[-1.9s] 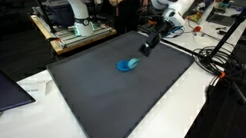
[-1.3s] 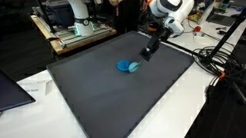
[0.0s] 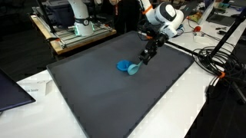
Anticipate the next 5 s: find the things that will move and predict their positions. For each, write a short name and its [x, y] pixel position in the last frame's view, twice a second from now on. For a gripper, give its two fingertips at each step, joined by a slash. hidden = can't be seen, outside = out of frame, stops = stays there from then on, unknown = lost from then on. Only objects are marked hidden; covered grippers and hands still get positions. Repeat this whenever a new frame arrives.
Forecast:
light teal scoop: [135, 68] [133, 67] [130, 64] [129, 61] [132, 61] [134, 59] [132, 57] [131, 54] [131, 53] [133, 53] [133, 55]
gripper: [144, 57]/[146, 60] [143, 56]/[144, 60] [139, 52]/[141, 56] [136, 47]/[139, 51] [138, 46]/[141, 48] [135, 47]/[139, 46] [132, 45]/[137, 43] [130, 43]/[134, 40] [129, 45]/[133, 40] [130, 45]/[134, 40] [130, 48]/[134, 43]

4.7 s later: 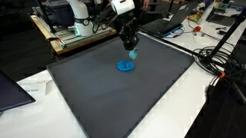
light teal scoop: [133, 53] [133, 56] [134, 60] [134, 62] [133, 62] [133, 63] stops
gripper: [130, 45]/[134, 41] [130, 49]/[134, 44] [132, 53]/[135, 48] [131, 57]/[134, 51] [129, 58]/[131, 52] [129, 59]/[131, 53] [127, 61]/[129, 55] [126, 62]/[128, 56] [125, 63]/[127, 56] [125, 64]/[127, 57] [128, 62]/[129, 55]

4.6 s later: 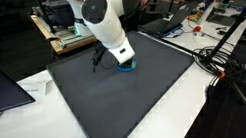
light teal scoop: [131, 63] [131, 63] [129, 62] [129, 58] [127, 54] [125, 49] [128, 43] [129, 39] [132, 34] [136, 37] [138, 49]
gripper: [126, 64]/[128, 57] [128, 62]/[130, 55] [128, 59]/[129, 52] [125, 52]/[127, 46] [123, 45]/[128, 40] [123, 36]/[129, 34] [128, 26]/[135, 26] [129, 25]/[136, 26] [137, 14]/[143, 18] [144, 20]/[149, 25] [147, 37]/[151, 41]

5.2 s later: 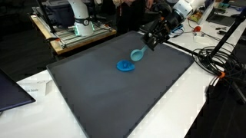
light teal scoop: [138, 54] [136, 56] [135, 56] [137, 59] [140, 62] [141, 62] [143, 58] [145, 54] [143, 54] [142, 55] [140, 57]
gripper: [147, 41]/[151, 46] [146, 44]/[149, 50] [145, 45]/[147, 51] [146, 48]/[148, 53] [150, 50]/[153, 54] [151, 51]/[154, 54] [154, 46]/[157, 48] [154, 43]/[158, 44] [152, 44]/[156, 43] [151, 45]/[154, 44] [150, 47]/[153, 44]

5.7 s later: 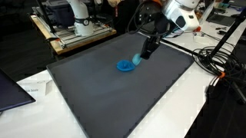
light teal scoop: [138, 59] hidden hidden hidden hidden hidden hidden [134, 47] [138, 48] [143, 49] [136, 46]
gripper: [145, 53]/[147, 48] [146, 55]/[146, 48] [142, 55]/[142, 47] [141, 55]/[140, 47] [134, 51]/[134, 43] [131, 49]/[130, 41] [132, 49]/[131, 41] [138, 47]/[138, 39] [147, 47]/[150, 39] [148, 42]/[152, 35] [144, 35]/[146, 29]

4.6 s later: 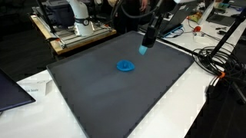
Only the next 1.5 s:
light teal scoop: [143, 49] [135, 46] [137, 49] [136, 48]
gripper: [148, 41]/[152, 34] [143, 35]/[145, 28] [147, 35]/[145, 29] [142, 33]/[140, 28]

